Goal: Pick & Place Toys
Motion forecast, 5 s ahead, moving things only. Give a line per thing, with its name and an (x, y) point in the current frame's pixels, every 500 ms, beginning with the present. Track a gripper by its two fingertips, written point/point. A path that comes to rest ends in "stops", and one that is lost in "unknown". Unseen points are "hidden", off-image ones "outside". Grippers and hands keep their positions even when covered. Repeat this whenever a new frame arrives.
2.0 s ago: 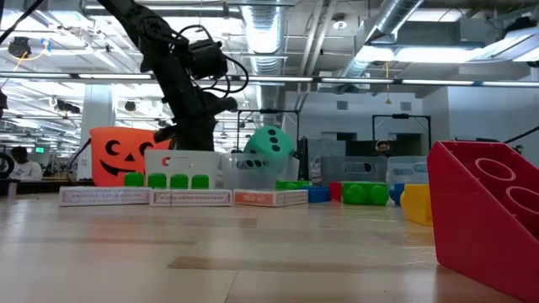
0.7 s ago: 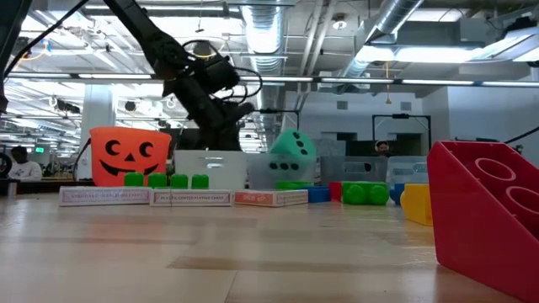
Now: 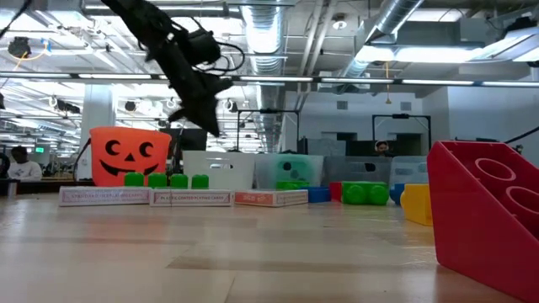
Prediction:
robot's left gripper: (221, 136)/(221, 136) (197, 154)/(197, 154) (199, 143)/(199, 143) (198, 72)/(198, 72) (186, 36)/(186, 36) (189, 37)/(189, 37) (189, 36)/(189, 36) outside (112, 3)/outside (94, 108)/(79, 85) (45, 158)/(48, 127)
robot's right gripper: outside outside (365, 57)/(403, 56) (393, 142)/(426, 133) (385, 155)/(420, 154) (381, 177)/(415, 175) (360, 156)/(390, 158) (363, 26)/(391, 54) outside outside outside

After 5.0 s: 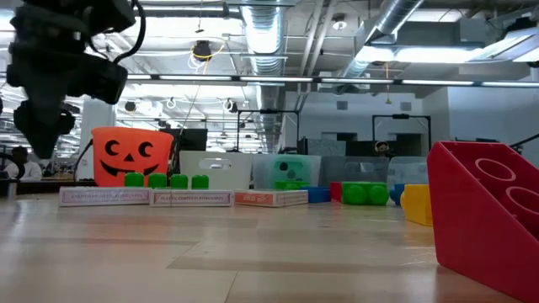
white playing card box: (105, 196) (105, 196) (105, 196) (105, 196) (106, 196) (105, 197) (100, 198) (94, 199) stops
robot's left gripper: (45, 158)/(48, 127) (43, 160)/(53, 128) (123, 109)/(128, 64) (96, 128)/(98, 112) (83, 180)/(84, 175) (81, 195)/(69, 190) (74, 203)/(56, 197) (72, 203)/(52, 193) (64, 204)/(35, 187) (64, 205)/(24, 183) (76, 180)/(50, 130)
robot's right gripper: outside outside outside outside outside outside/(287, 12) outside/(277, 2) stops

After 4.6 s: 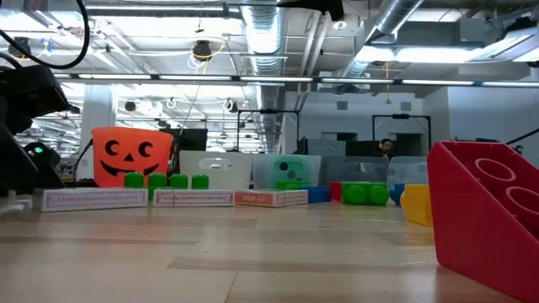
robot's left gripper: (64, 204)/(27, 179) (79, 172)/(53, 114) (98, 90)/outside (137, 100)/(151, 26) (111, 71)/outside (78, 105)/(104, 55) (66, 154)/(97, 127) (70, 183)/(107, 168) (69, 197)/(113, 189) (78, 202)/(122, 198) (86, 203)/(130, 201)
robot's right gripper: outside/(277, 5) outside/(275, 6) outside outside outside/(278, 3) outside/(278, 12) outside/(279, 15) outside/(284, 21) outside/(286, 24) outside/(291, 30) outside/(292, 32)

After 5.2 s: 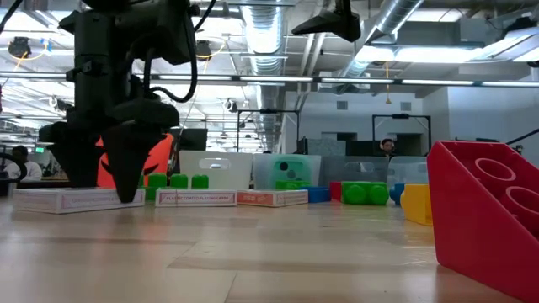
white playing card box: (79, 200) (94, 175) hidden hidden hidden hidden hidden hidden hidden hidden hidden
robot's left gripper: (89, 204)/(125, 203) (108, 189)/(142, 179) (199, 72)/(219, 35) (239, 15)/outside outside outside outside outside outside outside outside
robot's right gripper: outside/(292, 32) outside/(293, 32) outside/(295, 9) outside outside outside outside outside stops

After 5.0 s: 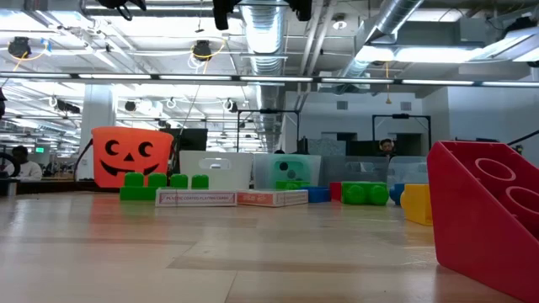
white playing card box: hidden hidden hidden hidden (352, 93) (350, 120) (348, 154) (347, 174) hidden hidden hidden
robot's left gripper: outside outside outside outside (230, 12)/outside (236, 20)/outside (239, 10)/outside (240, 5)/outside (240, 4)/outside outside outside
robot's right gripper: outside outside outside (309, 0)/(323, 32) (336, 81)/(359, 97) (332, 128)/(358, 137) (328, 126)/(354, 135) (307, 101)/(329, 125) (297, 11)/(303, 68) outside outside

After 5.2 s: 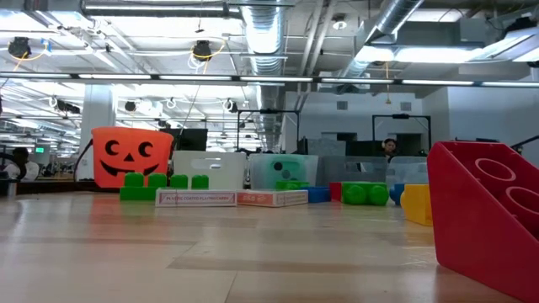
green toy block: hidden hidden hidden hidden hidden hidden hidden (461, 114) (424, 34) (425, 32) (421, 50)
robot's right gripper: outside outside (535, 65)/(484, 109) (516, 156)/(467, 168) (514, 208)/(466, 202) (497, 208)/(467, 205) (478, 205)/(467, 204) (440, 115)/(437, 121) (408, 16)/(413, 27) (420, 20)/(427, 25) (408, 40)/(416, 42)

